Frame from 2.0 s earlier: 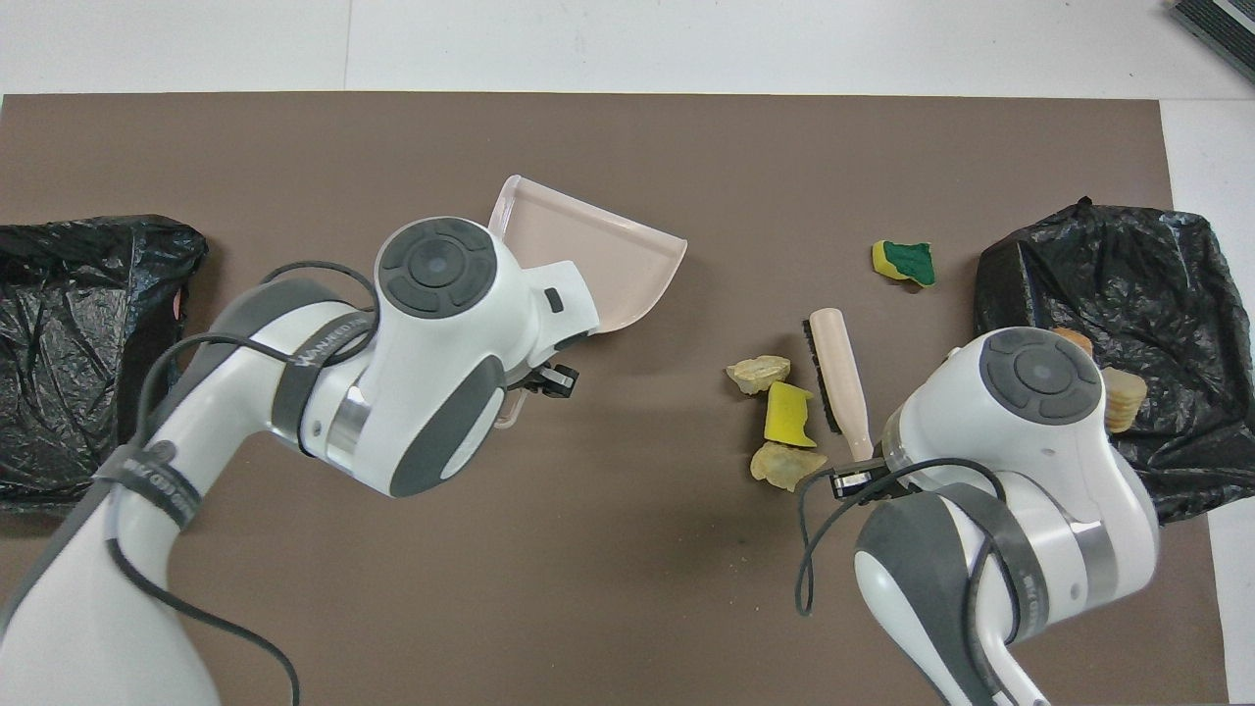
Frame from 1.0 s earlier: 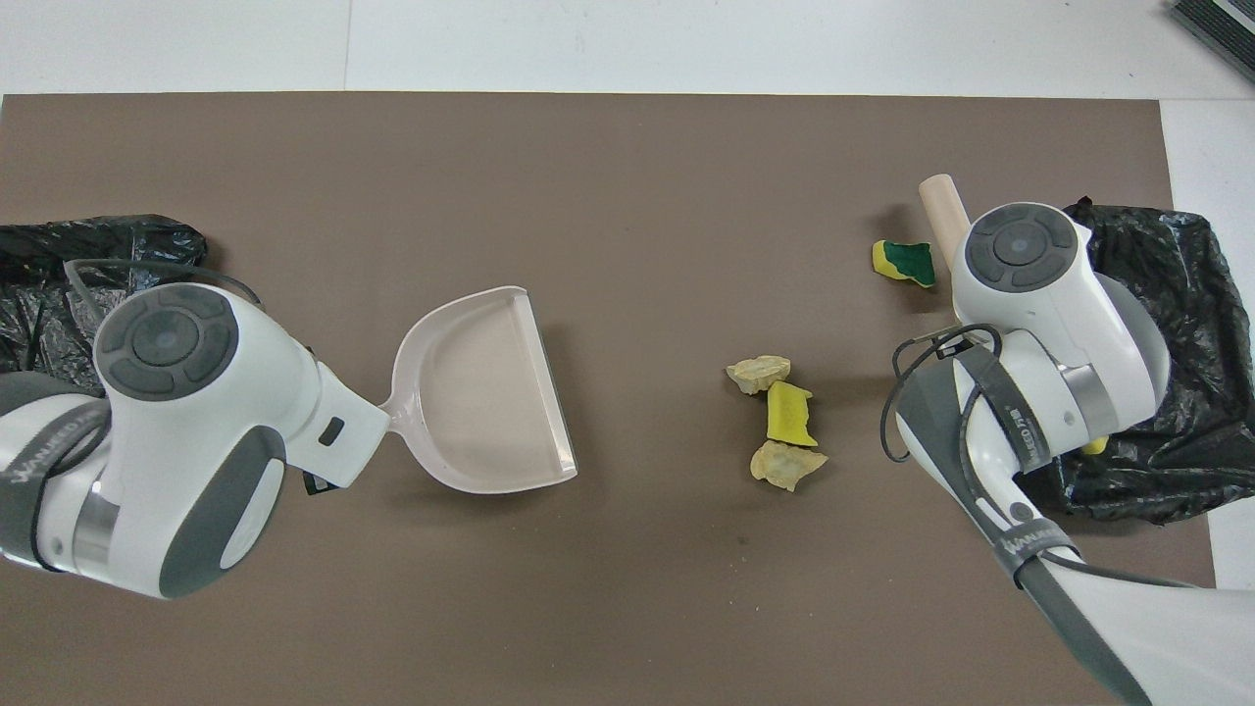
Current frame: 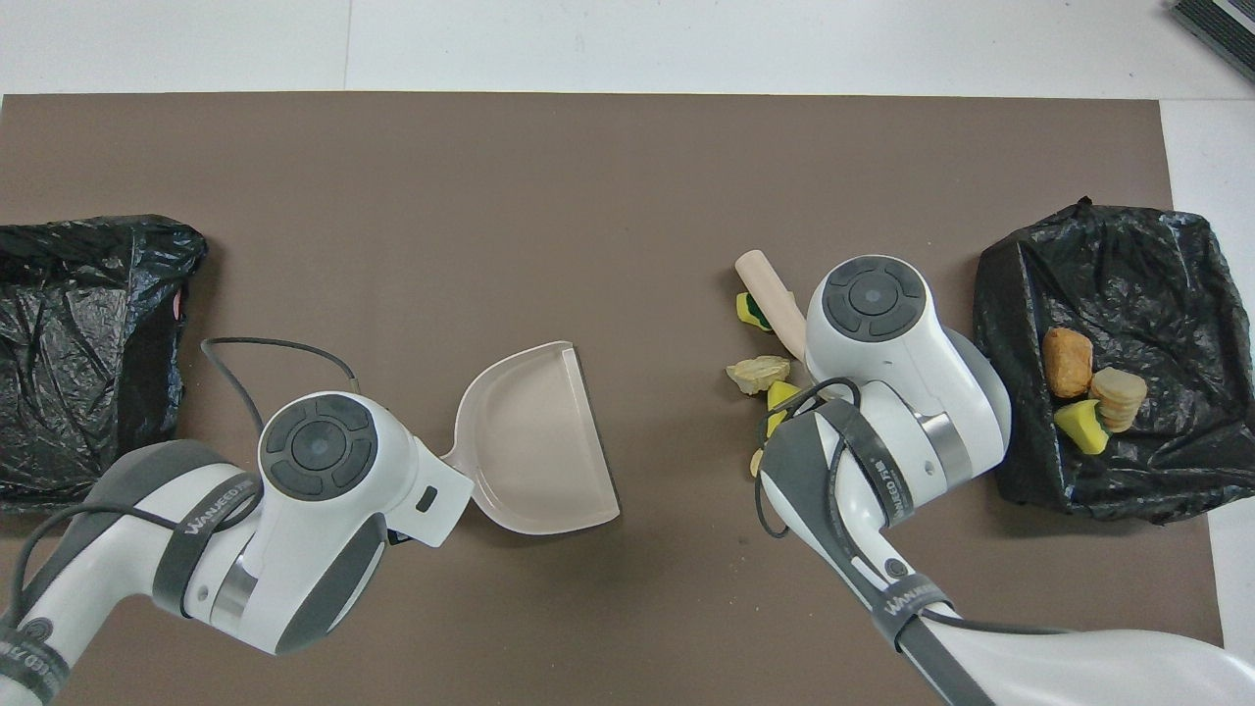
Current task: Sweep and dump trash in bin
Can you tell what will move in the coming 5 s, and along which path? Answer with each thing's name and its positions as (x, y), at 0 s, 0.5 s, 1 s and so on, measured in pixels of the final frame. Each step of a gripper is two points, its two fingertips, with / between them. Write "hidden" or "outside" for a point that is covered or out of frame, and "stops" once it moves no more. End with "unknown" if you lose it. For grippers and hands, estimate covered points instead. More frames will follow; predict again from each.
beige hand brush: (804, 341) (728, 367) (739, 386) (857, 377) (890, 454) (871, 482) (838, 463) (777, 435) (683, 441) (610, 481) (653, 473)
green and yellow sponge piece: (765, 312) (665, 353) (657, 378) (657, 378) (657, 378) (657, 378) (657, 378) (651, 378) (594, 383) (508, 417) (493, 409)
yellow sponge piece: (788, 414) (786, 394) (788, 400) (788, 400) (788, 400) (788, 400) (784, 398) (743, 385) (654, 395) (547, 434) (533, 420)
ridged croissant piece: (757, 373) (745, 392) (745, 392) (745, 392) (745, 392) (745, 392) (742, 392) (709, 388) (631, 406) (560, 465) (556, 449)
pale bread scrap: (786, 465) hidden (788, 457) (788, 457) (788, 457) (788, 457) (786, 453) (762, 439) (671, 451) (598, 469) (627, 456)
robot's right gripper: (845, 395)/(828, 405) (778, 421)/(763, 431) (786, 449)/(769, 458) (902, 442)/(883, 448) (923, 516)/(903, 518) (899, 550)/(879, 550) (856, 531)/(835, 529) (787, 495)/(766, 492) (706, 508)/(686, 511) (638, 549)/(618, 555) (688, 550)/(667, 556)

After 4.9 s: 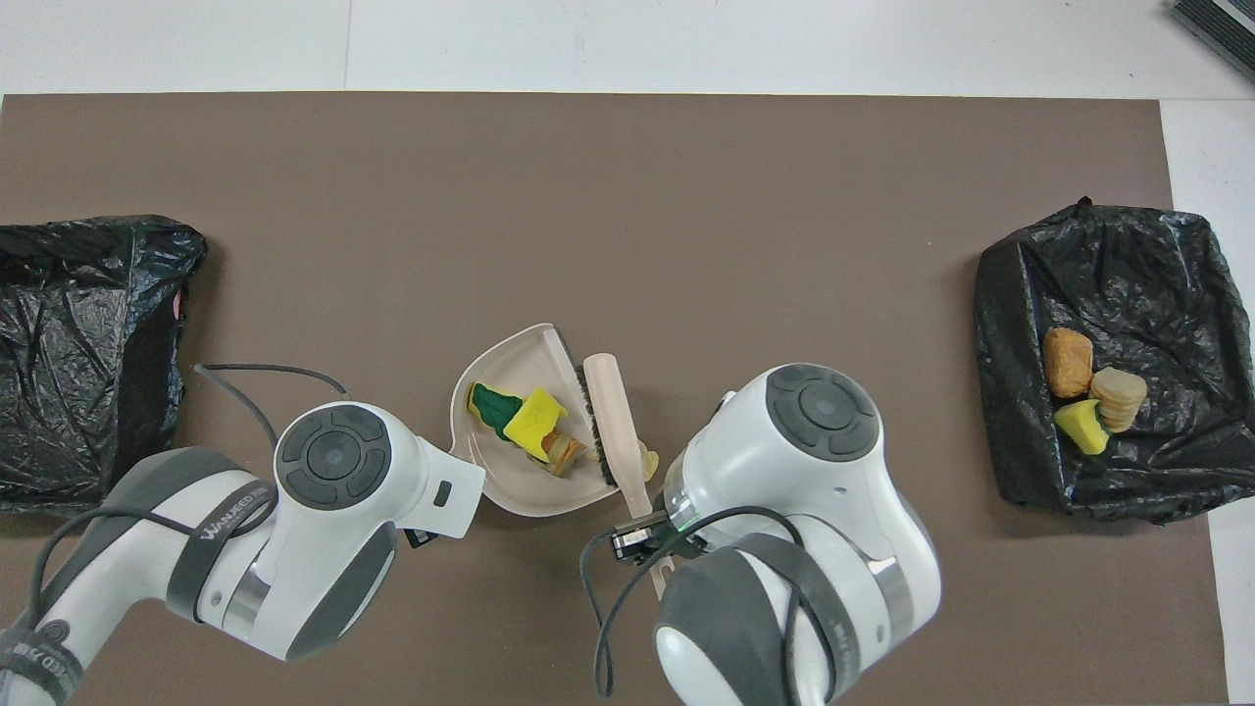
beige dustpan: (508, 431) (504, 428) (512, 443) (509, 442) (503, 436) (499, 415) (445, 352) (274, 317) (96, 314) (0, 349) hidden
beige hand brush: (627, 469) (731, 484) (698, 494) (641, 509) (630, 515) (699, 510) (688, 564) (657, 604) (639, 616) stops
green and yellow sponge piece: (494, 410) (490, 406) (502, 418) (500, 413) (493, 406) (473, 389) (400, 332) (214, 295) (37, 282) hidden hidden
yellow sponge piece: (533, 422) (531, 416) (537, 439) (528, 444) (514, 446) (503, 418) (444, 346) (265, 294) (90, 278) hidden hidden
ridged croissant piece: (557, 451) (555, 443) (559, 469) (533, 478) (512, 479) (510, 452) (455, 380) (289, 329) (128, 314) hidden hidden
pale bread scrap: (627, 457) (626, 453) (620, 467) (580, 474) (556, 474) (554, 435) (502, 350) (339, 284) (153, 273) (10, 341) hidden
robot's left gripper: (414, 494)/(403, 471) (415, 493)/(403, 471) (409, 493)/(403, 469) (409, 493)/(402, 469) (411, 499)/(401, 476) (419, 500)/(404, 481) (393, 450)/(370, 438) (231, 423)/(201, 416) (5, 427)/outside outside outside
robot's right gripper: (659, 547)/(638, 553) (766, 561)/(745, 564) (724, 564)/(704, 569) (617, 581)/(598, 583) (663, 580)/(643, 581) (748, 570)/(726, 571) (700, 638)/(677, 640) (681, 687)/(659, 689) (656, 704)/outside outside (718, 652)/(630, 659)

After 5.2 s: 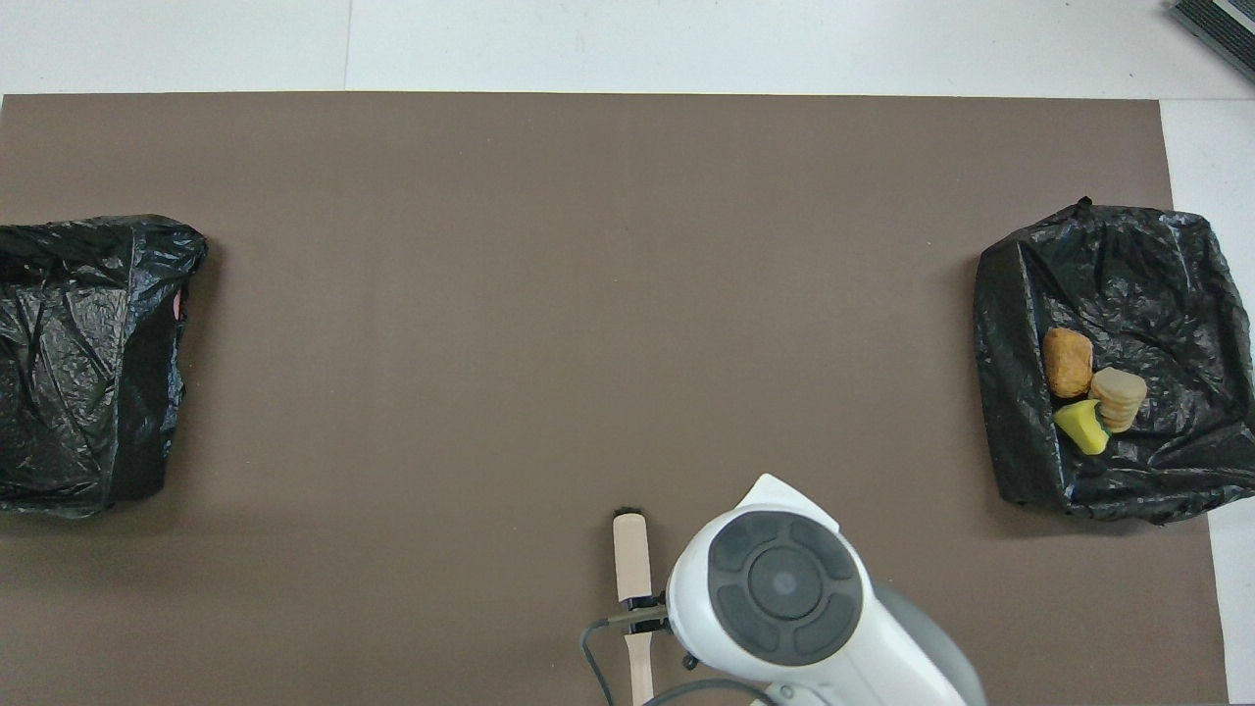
beige dustpan: hidden hidden hidden hidden hidden (0, 333) (93, 300) (314, 276) (475, 287) (590, 307) (653, 333)
yellow sponge piece: hidden hidden hidden (0, 388) (49, 436) (73, 449) (76, 447) hidden hidden (76, 447) (76, 447)
robot's left gripper: outside outside outside outside outside outside outside (262, 398)/(228, 387) (510, 378)/(480, 375) (620, 395)/(594, 394) (659, 417)/(634, 417)
robot's right gripper: (752, 596)/(660, 609) (884, 467)/(793, 497) (1021, 403)/(930, 439) (1140, 382)/(1040, 405) (1236, 355)/(1124, 361) (1221, 346)/(1108, 347) (1200, 341)/(1088, 345) stops

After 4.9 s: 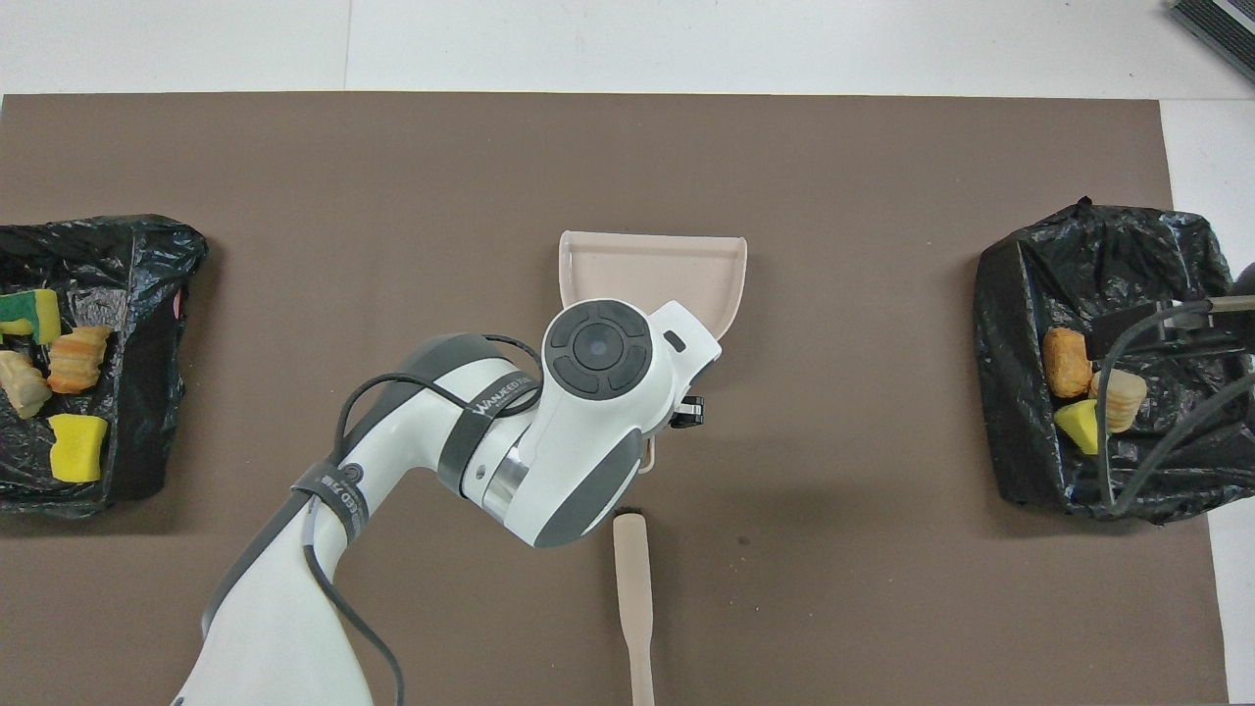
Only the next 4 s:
robot's left gripper: (654, 414)/(629, 413) (675, 425)/(651, 426) (672, 391)/(605, 400) (544, 344)/(464, 358) (363, 368)/(270, 372) (230, 376)/(126, 379) (114, 396)/outside (109, 407)/outside (112, 406)/outside

